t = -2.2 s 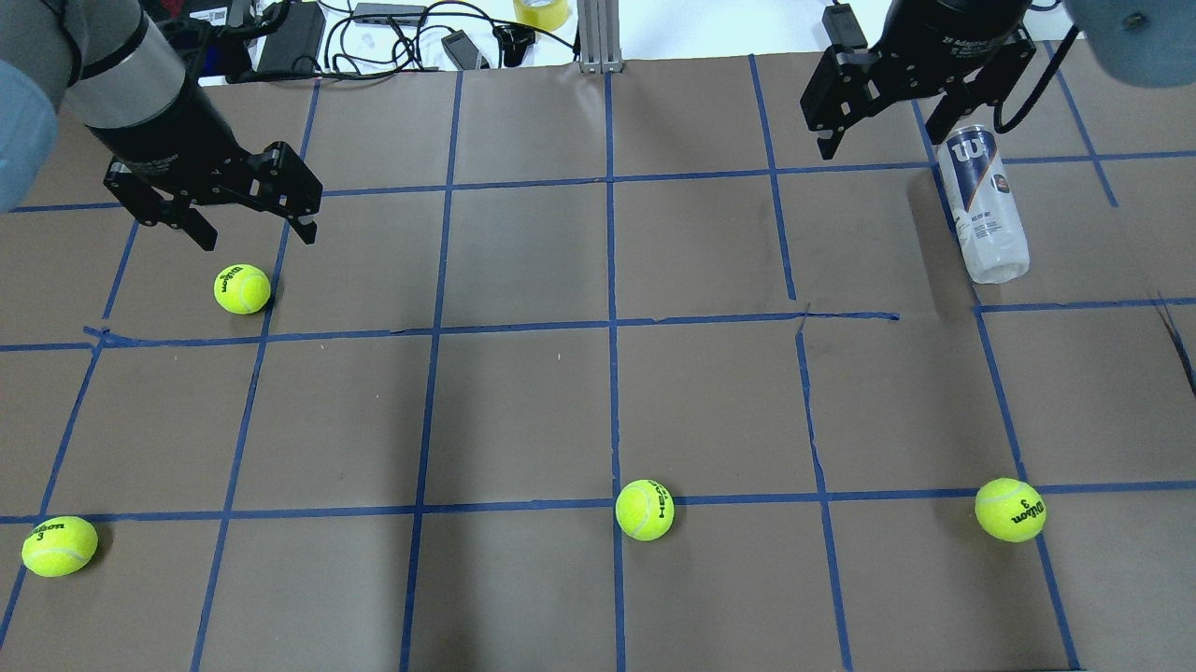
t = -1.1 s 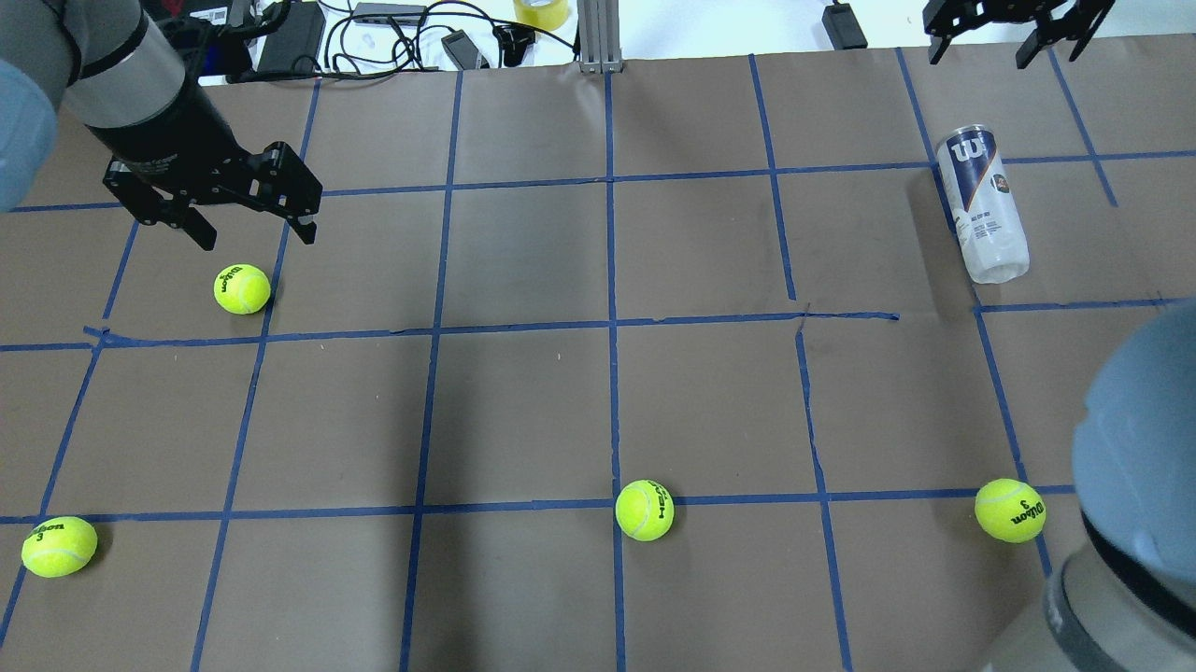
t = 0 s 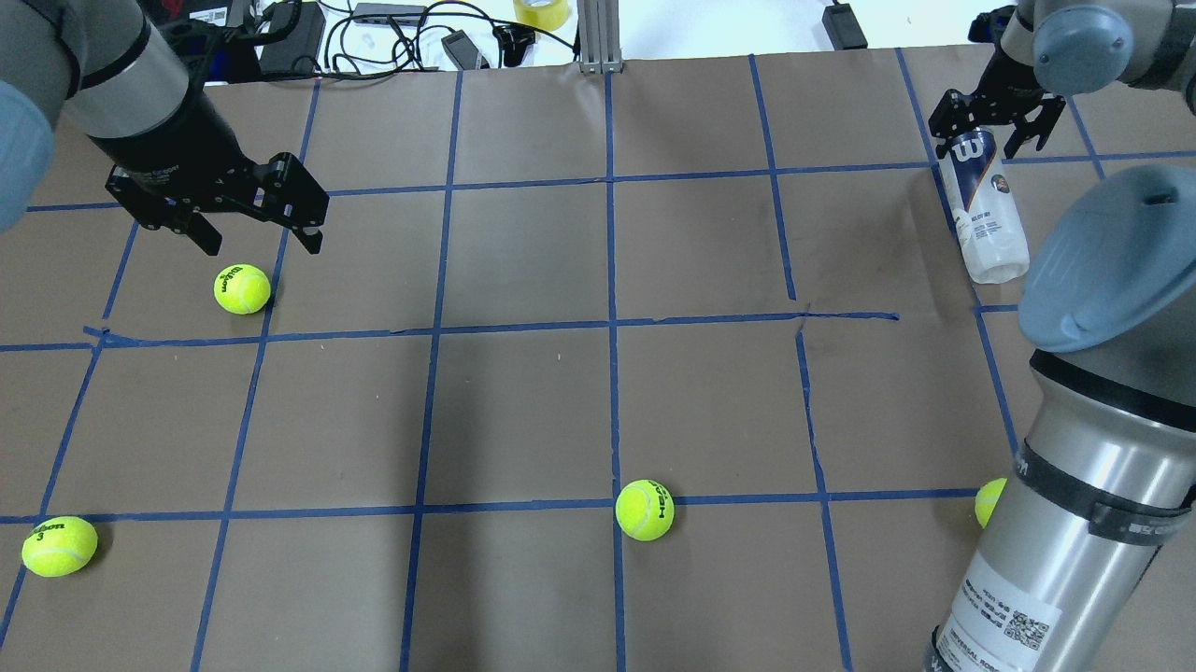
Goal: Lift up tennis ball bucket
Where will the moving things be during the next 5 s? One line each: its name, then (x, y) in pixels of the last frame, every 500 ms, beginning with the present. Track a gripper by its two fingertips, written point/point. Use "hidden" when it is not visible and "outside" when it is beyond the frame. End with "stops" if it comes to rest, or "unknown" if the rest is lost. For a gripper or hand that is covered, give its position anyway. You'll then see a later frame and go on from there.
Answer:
white and navy tennis ball can: (983, 203) (983, 203) (984, 203) (913, 195) (814, 188) (660, 223) (594, 267) (574, 293) (568, 302) stops
robot's left gripper: (221, 249)/(314, 246) (223, 251)/(317, 247) (219, 260)/(313, 254) (214, 261)/(310, 252) (218, 258)/(314, 249) (206, 231)/(302, 220) (201, 237)/(297, 226) (196, 238)/(293, 227) (178, 247)/(274, 232) (220, 251)/(307, 230) (347, 238)/(408, 206)
robot's right gripper: (943, 152)/(1006, 152) (939, 163)/(1000, 162) (942, 162)/(994, 161) (910, 147)/(953, 137) (712, 165)/(746, 137) (572, 236)/(584, 192) (520, 293)/(522, 250) (514, 311)/(518, 260) (556, 242)/(570, 182) (685, 151)/(715, 90) (779, 142)/(821, 91)

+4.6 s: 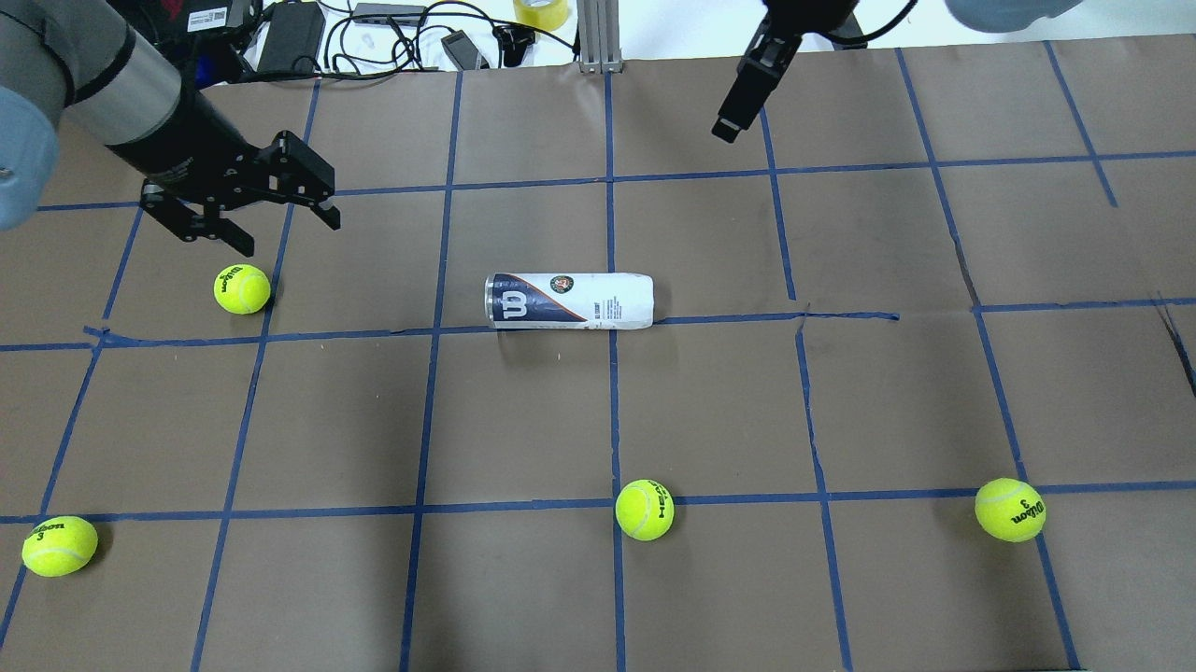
white and navy tennis ball can: (568, 302) (568, 302) (568, 302) (568, 302) (568, 302) (572, 301) (570, 279) (513, 228) (455, 177) (450, 167) (480, 185)
robot's left gripper: (251, 249)/(331, 224) (369, 245)/(426, 212) (441, 264)/(486, 230) (478, 287)/(522, 256) (496, 295)/(538, 264) (512, 298)/(548, 269) (527, 254)/(537, 244) (491, 146)/(494, 143) (431, 111)/(436, 110) (476, 131)/(480, 131) (511, 161)/(515, 162)
robot's right gripper: (719, 136)/(753, 75) (780, 148)/(825, 99) (798, 155)/(864, 115) (812, 128)/(906, 113) (842, 124)/(948, 141) (828, 147)/(937, 169) (820, 125)/(936, 145) (850, 106)/(969, 108) (870, 119)/(988, 105) (827, 128)/(936, 115) (822, 134)/(928, 118)

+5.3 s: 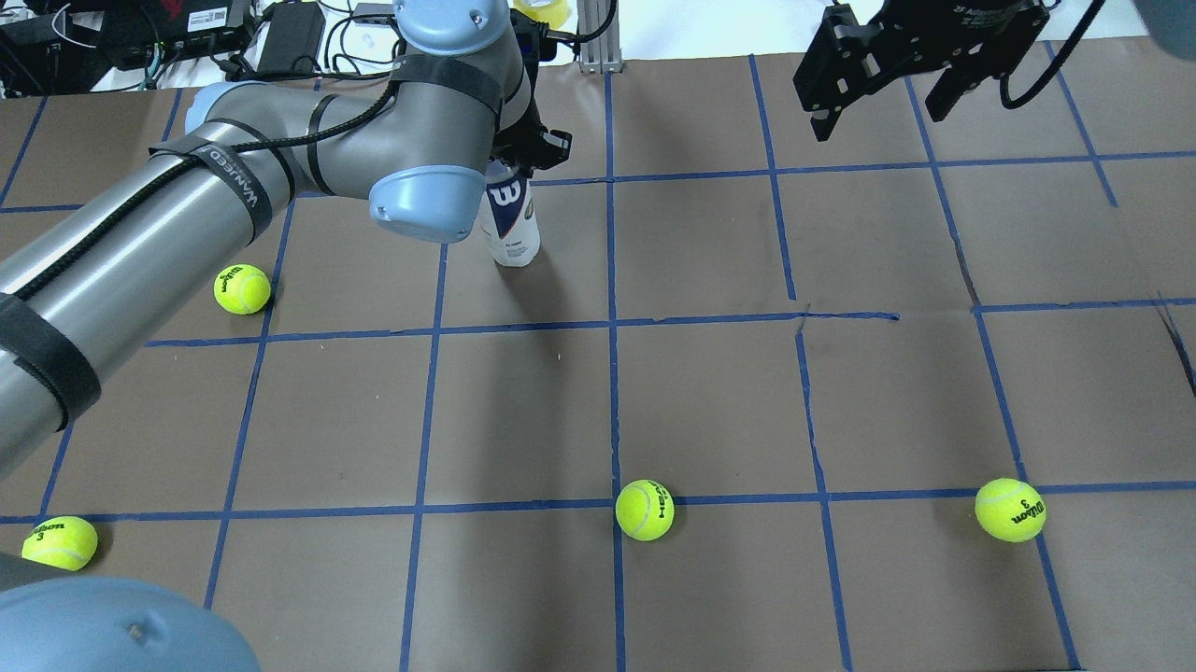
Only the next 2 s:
robot's left gripper: (518, 169)/(527, 170) (486, 160)/(544, 168) (362, 122)/(450, 128) (232, 169)/(327, 166) (195, 220)/(291, 216)
robot's right gripper: (821, 131)/(926, 114) (823, 119)/(929, 102) (840, 111)/(946, 96) (840, 114)/(947, 100) (838, 125)/(943, 112)

